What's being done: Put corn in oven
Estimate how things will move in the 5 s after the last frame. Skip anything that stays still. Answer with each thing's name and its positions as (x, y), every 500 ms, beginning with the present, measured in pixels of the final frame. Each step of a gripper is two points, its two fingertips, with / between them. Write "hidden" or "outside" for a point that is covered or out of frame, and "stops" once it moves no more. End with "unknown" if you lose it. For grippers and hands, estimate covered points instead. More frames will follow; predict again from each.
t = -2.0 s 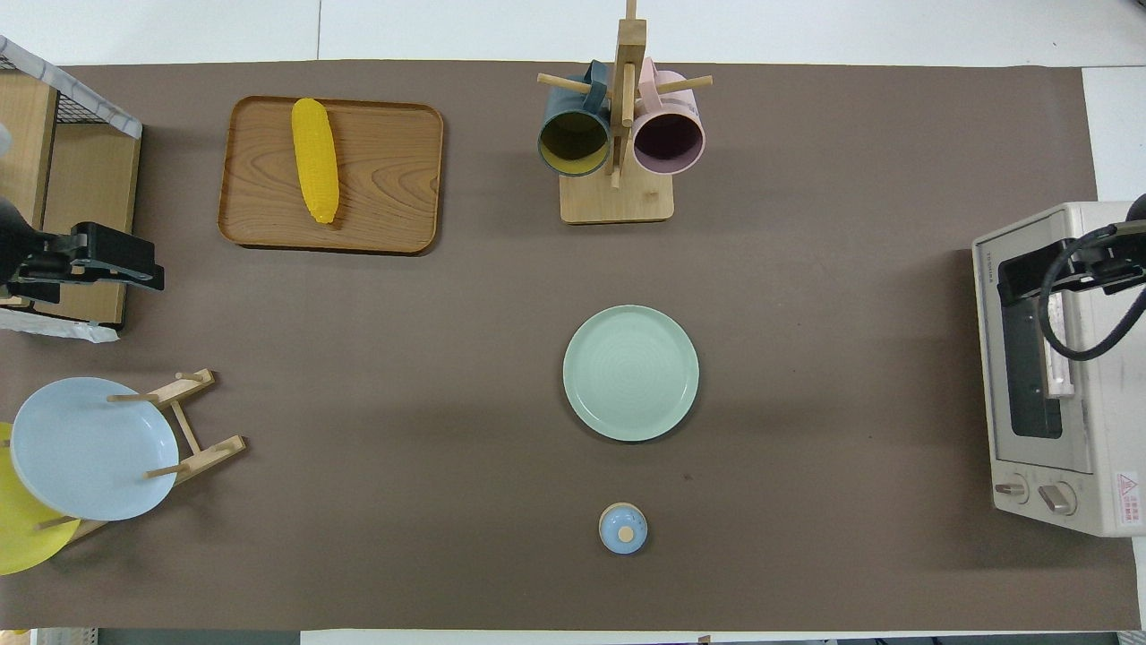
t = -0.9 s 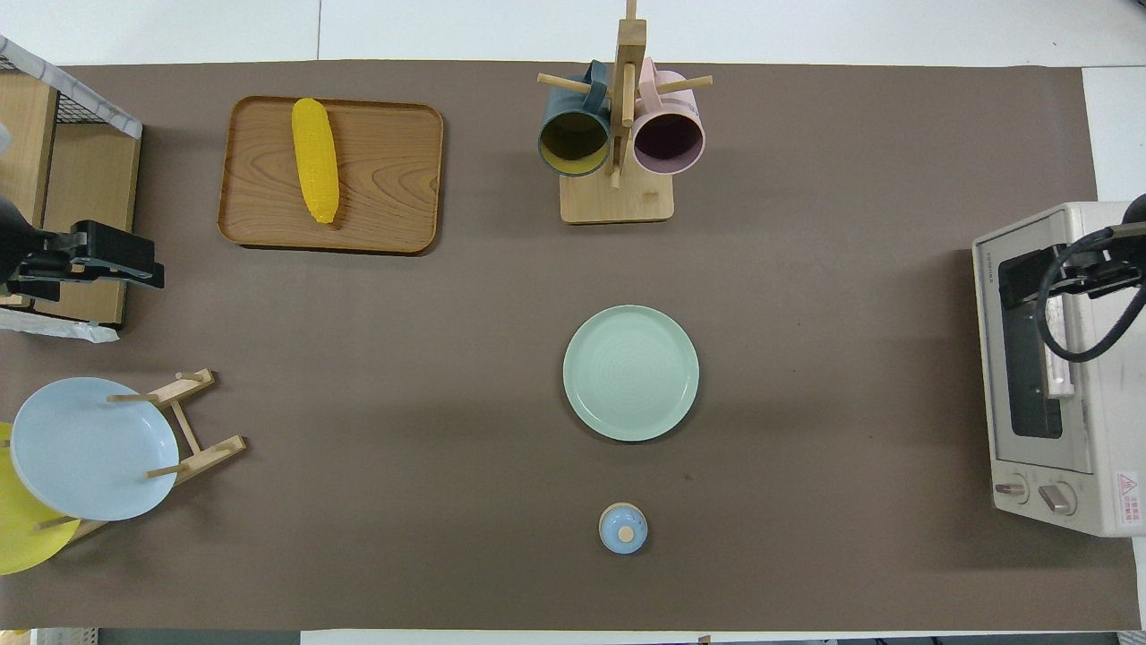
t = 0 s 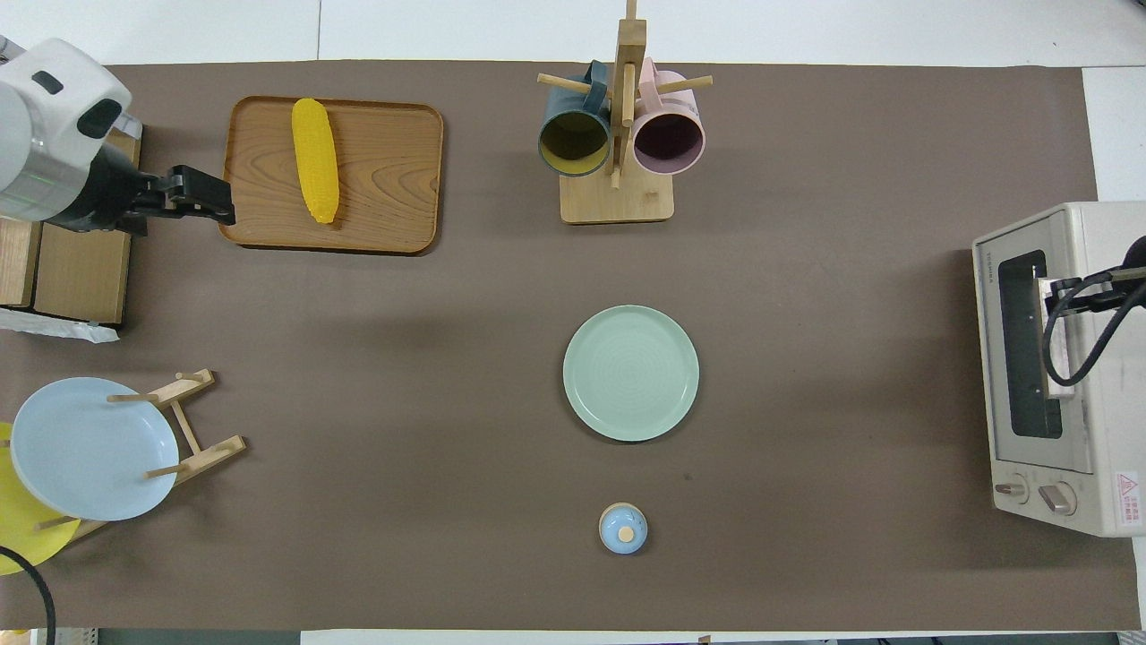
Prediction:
yellow corn cob: (315, 161) (315, 161) (315, 161) (316, 161) (317, 161) (315, 161) (325, 170) (384, 254) (495, 361) (580, 398) (624, 395)
oven door with glass window: (1033, 340) (1033, 340) (1033, 340) (1029, 340) (1020, 340) (993, 342) (962, 344) (944, 348) (936, 351) stops
robot's left gripper: (223, 211)/(139, 223) (275, 176)/(204, 187) (331, 154)/(269, 163) (336, 145)/(276, 154) (340, 140)/(284, 148) (331, 145)/(297, 149) (333, 131)/(294, 138) (385, 218)/(342, 227) (516, 332)/(474, 337) (602, 369)/(562, 371) (647, 366)/(609, 368)
robot's right gripper: (1055, 306)/(1055, 306) (1055, 315)/(1055, 315) (1058, 324)/(1057, 325) (1057, 327)/(1056, 327) (1047, 328)/(1046, 328) (983, 330)/(983, 330) (920, 333)/(919, 333) (881, 336)/(881, 336) (869, 338)/(869, 338) (860, 347)/(859, 348) (858, 351)/(857, 351)

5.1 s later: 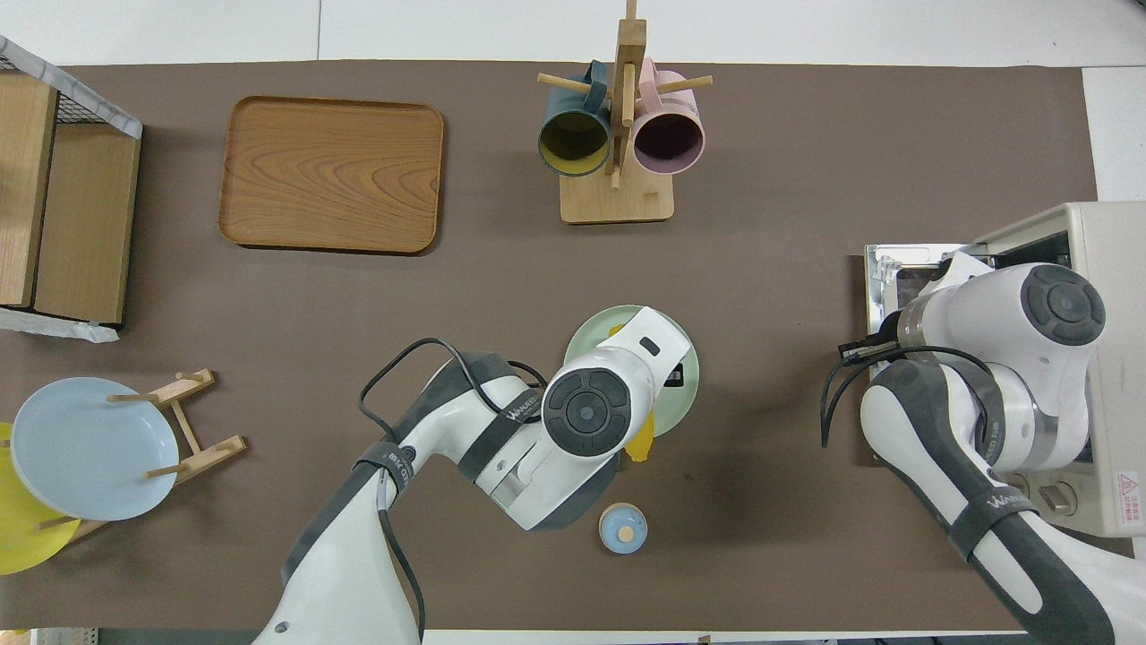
yellow corn cob: (630, 392) (632, 385) (627, 373) (627, 373) (627, 373) (630, 372) (643, 369) (643, 369) (648, 368) (659, 359) (725, 330)
light green plate: (630, 373) (630, 373) (630, 373) (630, 373) (630, 373) (630, 373) (630, 373) (630, 373) (635, 372) (642, 362) (712, 335)
robot's left gripper: (649, 364)/(612, 366) (652, 358)/(610, 361) (630, 340)/(566, 345) (465, 282)/(391, 292) (267, 261)/(182, 271) (212, 298)/(120, 304) (209, 303)/(116, 308) (196, 268)/(102, 274) (191, 245)/(97, 252) (174, 256)/(76, 263) (178, 264)/(81, 271)
robot's right gripper: (855, 351)/(854, 351) (825, 351)/(824, 352) (834, 348)/(816, 350) (795, 330)/(748, 340) (659, 353)/(590, 362) (617, 365)/(553, 374) (605, 367)/(548, 375) (598, 369)/(553, 376) (589, 377)/(565, 380) (580, 375)/(578, 375) (634, 345)/(632, 346)

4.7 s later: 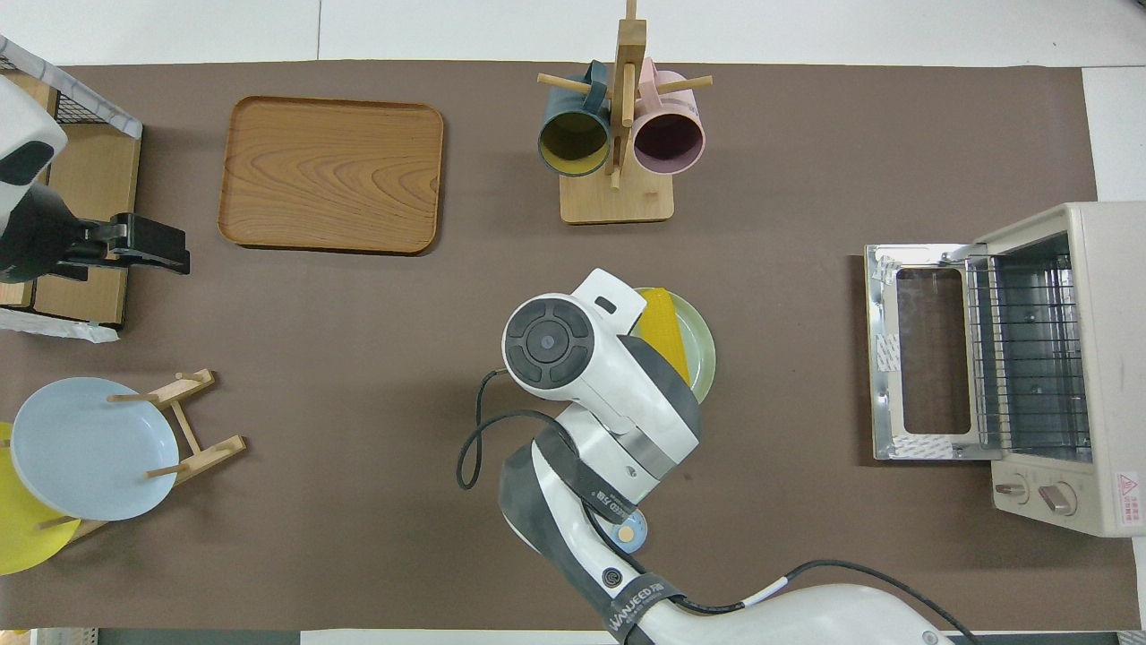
yellow corn cob: (664, 353) (764, 316) hidden hidden hidden hidden (1026, 330) (1024, 332) (1022, 334) (1024, 337) hidden
light green plate: (645, 357) (755, 321) hidden hidden (1012, 331) (1020, 333) (1029, 337) (1030, 340) (1030, 340) (1031, 342) hidden
robot's right gripper: (591, 362)/(589, 363) (667, 339)/(666, 339) (833, 307)/(831, 308) (909, 340)/(908, 340) (945, 344)/(943, 345) (966, 356)/(964, 357) (972, 366)/(970, 367) (973, 370)/(971, 371) (981, 374)/(967, 378) (978, 362)/(958, 368) (894, 347)/(893, 347)

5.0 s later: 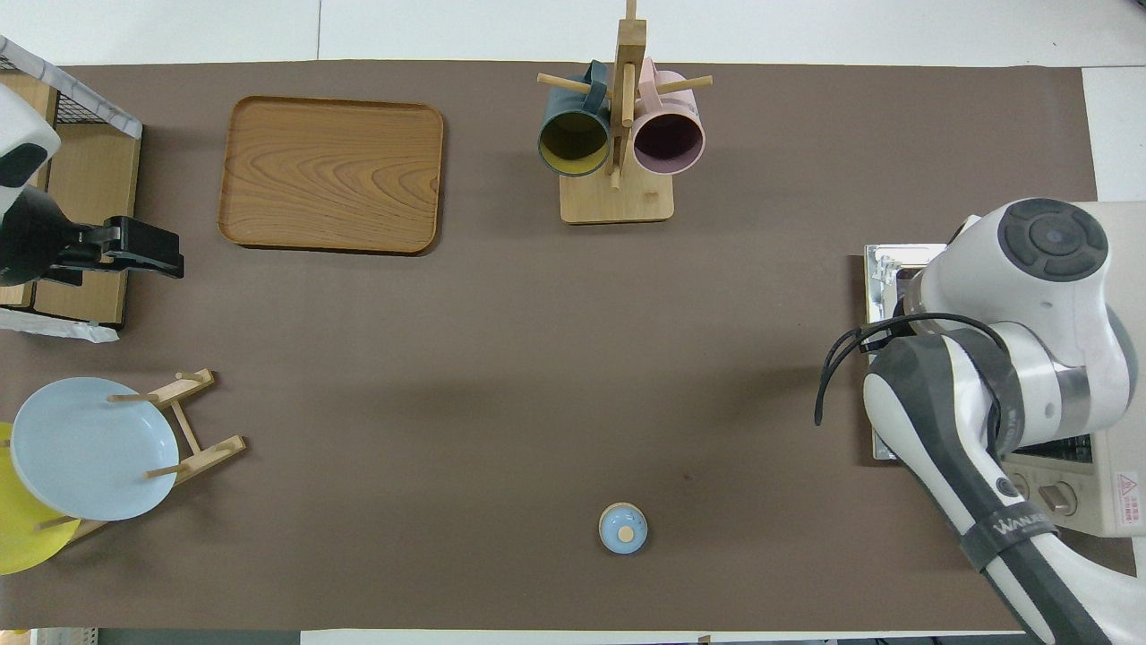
light green plate: hidden (1035, 346) (1035, 346) (1035, 346) hidden hidden hidden (1089, 346) stops
oven door with glass window: (929, 351) (929, 351) (929, 351) (930, 351) (947, 348) (989, 343) (1033, 340) stops
robot's right gripper: (888, 346)/(887, 346) (852, 354)/(852, 354) (852, 356)/(852, 356) (860, 353)/(860, 353) (884, 345)/(883, 345) (999, 334)/(998, 334) (1051, 332)/(1051, 333) (1081, 331)/(1074, 333) (1103, 333)/(1061, 346) (1122, 317)/(1034, 344) (1099, 319)/(1007, 341)

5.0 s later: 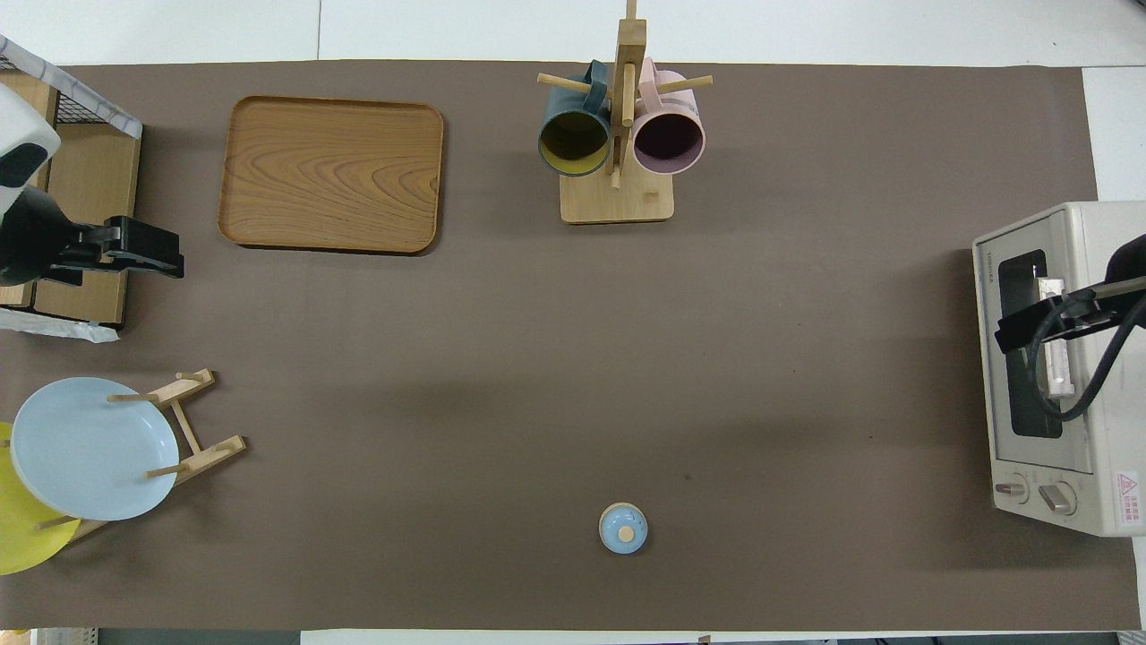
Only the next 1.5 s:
robot's right gripper: (1098, 319)/(1007, 341) (1122, 318)/(1031, 335) (1122, 308)/(1030, 326) (1126, 303)/(1032, 321)

